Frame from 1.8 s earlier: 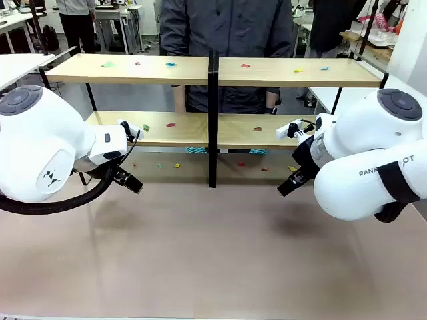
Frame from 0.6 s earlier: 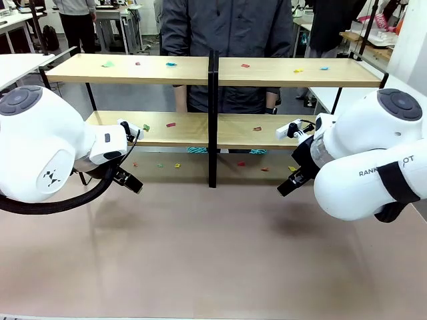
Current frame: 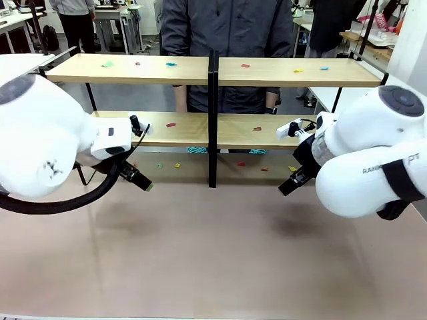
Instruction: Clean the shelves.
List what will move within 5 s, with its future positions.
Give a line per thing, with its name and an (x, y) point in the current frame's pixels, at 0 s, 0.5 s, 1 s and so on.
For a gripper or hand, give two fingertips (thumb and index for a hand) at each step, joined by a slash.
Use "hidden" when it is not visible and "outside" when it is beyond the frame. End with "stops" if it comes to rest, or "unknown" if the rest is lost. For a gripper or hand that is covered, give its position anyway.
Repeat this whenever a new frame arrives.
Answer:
turquoise microfiber duster: (196, 144) (196, 144) (206, 141) (215, 126) (209, 64) (202, 3) hidden (191, 1) (190, 1) (177, 2) (166, 6)
left gripper: (150, 189)/(148, 183) (67, 125)/(68, 119) outside outside outside outside outside outside outside outside outside
right gripper: (282, 193)/(284, 187) (345, 139)/(345, 135) outside outside outside outside (424, 97)/(424, 93) (424, 80)/(424, 75) outside outside outside
hand on the left: (189, 133)/(184, 141) (189, 133)/(184, 141) (194, 124)/(189, 133) (199, 104)/(193, 113) (195, 52)/(188, 56) (191, 0)/(183, 0) outside (190, 0)/(183, 0) (193, 1)/(185, 0) (196, 2)/(184, 0) (197, 2)/(183, 0)

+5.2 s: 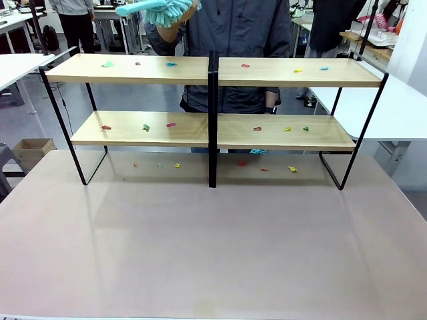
turquoise microfiber duster: (163, 9) (163, 11) (164, 11) (166, 7) (167, 6) (168, 7) (169, 7) (171, 7) (172, 6) hidden hidden
left gripper: outside outside (3, 44)/(0, 17) (68, 11)/(53, 3) (125, 29)/(113, 0) (154, 26)/(143, 0) (164, 19)/(155, 1) (164, 17)/(160, 2) (164, 15)/(165, 3) outside outside
hand on the left: (197, 2)/(183, 0) (197, 2)/(183, 0) (197, 1)/(183, 0) (199, 0)/(184, 0) (199, 0)/(184, 0) (199, 0)/(185, 0) (200, 1)/(185, 0) (202, 1)/(186, 0) (203, 2)/(187, 0) (200, 56)/(191, 57) (198, 109)/(194, 114)
hand on the right: (263, 135)/(266, 143) (263, 135)/(266, 143) (263, 135)/(266, 143) (263, 135)/(266, 143) (263, 135)/(266, 143) (263, 135)/(266, 143) (263, 135)/(266, 143) (263, 135)/(266, 143) (263, 135)/(266, 143) (267, 138)/(271, 147) (272, 142)/(276, 150)

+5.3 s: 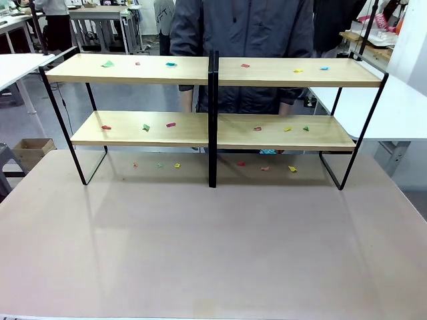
turquoise microfiber duster: hidden hidden hidden hidden hidden (19, 93) (50, 122) (82, 151) (98, 150) (114, 143) (139, 137)
turquoise microfiber duster: (268, 147) (261, 147) (255, 147) (254, 144) (239, 124) (213, 103) (205, 120) (196, 137) (161, 142) (123, 143) (101, 139)
yellow paper scrap: (177, 165) (177, 165) (177, 165) (177, 165) (177, 165) (177, 165) (177, 165) (177, 165) (146, 168) (115, 171) hidden
left gripper: outside outside outside outside outside outside outside (5, 177)/(8, 177) (26, 170)/(29, 170) (59, 161)/(64, 162) (114, 156)/(120, 155)
hand on the left: (196, 141)/(195, 149) (197, 144)/(195, 150) (199, 146)/(195, 151) (216, 133)/(211, 140) (219, 100)/(214, 108) (201, 72)/(196, 80) (195, 87)/(189, 94) (188, 102)/(182, 108) (167, 106)/(160, 110) (147, 107)/(138, 110) (144, 108)/(134, 110)
hand on the right: (275, 144)/(279, 152) (272, 145)/(275, 152) (269, 146)/(271, 153) (272, 141)/(274, 150) (273, 134)/(276, 143) (271, 127)/(273, 137) (269, 124)/(271, 134) (267, 122)/(269, 132) stops

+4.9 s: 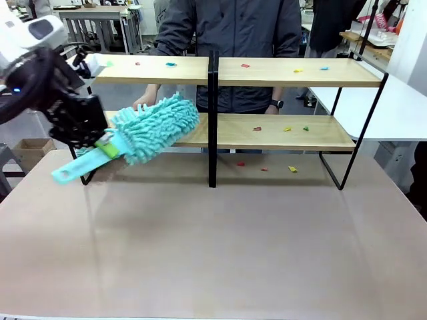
turquoise microfiber duster: (137, 137) (147, 136) (156, 135) (158, 134) (148, 134) (139, 134) (130, 137) (122, 147) (115, 157) (108, 165) (100, 171)
turquoise microfiber duster: (101, 139) (100, 138) (98, 137) (110, 138) (141, 140) (173, 143) (191, 145) (189, 146) (188, 148) (193, 147) (207, 143)
left gripper: (110, 155)/(116, 155) (128, 157)/(134, 156) (146, 159)/(153, 158) (154, 161)/(161, 159) (147, 161)/(153, 159) (139, 161)/(146, 159) (132, 165)/(140, 163) (124, 175)/(133, 173) (117, 185)/(127, 183) (102, 195)/(112, 194) (77, 205)/(85, 205)
hand on the left: (143, 108)/(133, 110) (144, 108)/(134, 111) (146, 109)/(135, 111) (152, 112)/(142, 116) (165, 121)/(158, 126) (179, 129)/(174, 136) (187, 136)/(183, 144) (187, 139)/(183, 146) (186, 142)/(182, 149) (190, 139)/(186, 145) (201, 125)/(196, 132)
hand on the right: (264, 121)/(266, 131) (264, 121)/(266, 131) (264, 121)/(266, 131) (263, 121)/(265, 131) (261, 123)/(263, 133) (260, 124)/(262, 134) (260, 128)/(262, 137) (261, 133)/(264, 142) (263, 139)/(266, 148) (266, 140)/(269, 148) (270, 133)/(273, 143)

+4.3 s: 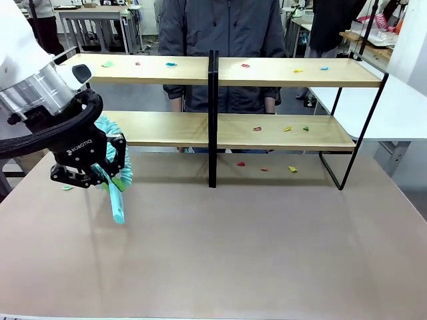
turquoise microfiber duster: (111, 163) (103, 169) (95, 175) (74, 163) (57, 148) hidden hidden hidden hidden (7, 10) (112, 37)
turquoise microfiber duster: (187, 149) (201, 144) (216, 140) (218, 80) (202, 24) (172, 31) (141, 38) (115, 42) (82, 41) (83, 41) hidden
light green paper scrap: (107, 65) (107, 65) (107, 65) (107, 65) (106, 65) (101, 64) (97, 64) (87, 64) (37, 88) (61, 155) (61, 155)
red paper scrap: (137, 64) (137, 64) (137, 64) (137, 64) (137, 64) hidden hidden hidden hidden (71, 171) (71, 171)
blue paper scrap: (171, 65) (171, 65) (171, 65) (171, 65) (171, 65) hidden hidden hidden hidden (28, 181) (28, 181)
left gripper: (112, 191)/(123, 189) (87, 201)/(96, 201) (62, 211)/(68, 212) outside outside outside outside outside outside outside (88, 53)/(97, 51)
hand on the left: (186, 144)/(182, 151) (196, 131)/(192, 138) (207, 117)/(202, 125) (207, 62)/(201, 71) (196, 12)/(189, 22) (177, 14)/(169, 20) (158, 16)/(149, 17) (143, 18)/(133, 16) (118, 21)/(111, 18) (121, 21)/(114, 18) outside
hand on the right: (264, 142)/(268, 151) (268, 136)/(271, 145) (272, 130)/(275, 140) (272, 128)/(274, 138) (269, 130)/(272, 140) (268, 131)/(271, 141) (267, 132)/(270, 141) stops

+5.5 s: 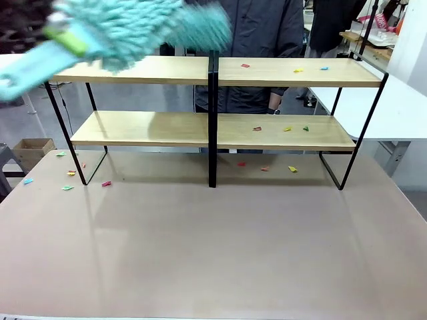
turquoise microfiber duster: (97, 33) (224, 23) (242, 30) (238, 52) (246, 61) (272, 62) (298, 67) (307, 55) (308, 29) hidden hidden
turquoise microfiber duster: (198, 27) (203, 137) (189, 145) (188, 148) (195, 145) (216, 113) (227, 96) (243, 102) (271, 107) (307, 110) (332, 111)
red paper scrap: (246, 65) (246, 65) (246, 65) hidden hidden hidden hidden hidden (363, 217) stops
yellow paper scrap: (298, 71) (298, 71) (298, 71) (298, 71) (298, 71) (302, 71) hidden hidden (323, 212) stops
blue paper scrap: (324, 69) (324, 69) (324, 69) (324, 69) (324, 69) (324, 69) hidden hidden (342, 195) stops
left gripper: (75, 53)/(83, 51) (217, 30)/(226, 26) (242, 39)/(253, 34) (242, 68)/(251, 62) (249, 79)/(258, 74) (265, 81)/(274, 78) (278, 81)/(284, 82) (268, 62)/(273, 65) (247, 31)/(251, 33) outside outside
hand on the left: outside (188, 115)/(182, 122) (183, 137)/(179, 145) (185, 143)/(181, 150) (191, 126)/(186, 134) (198, 78)/(193, 86) (219, 55)/(212, 62) (241, 60)/(233, 66) (257, 67)/(251, 73) (281, 77)/(277, 85) (304, 90)/(298, 94)
hand on the right: (265, 133)/(268, 143) (261, 132)/(264, 142) (260, 135)/(263, 144) (264, 143)/(267, 151) (262, 135)/(265, 144) (266, 127)/(269, 136) (270, 123)/(273, 133) (273, 122)/(276, 132) (278, 122)/(280, 132) stops

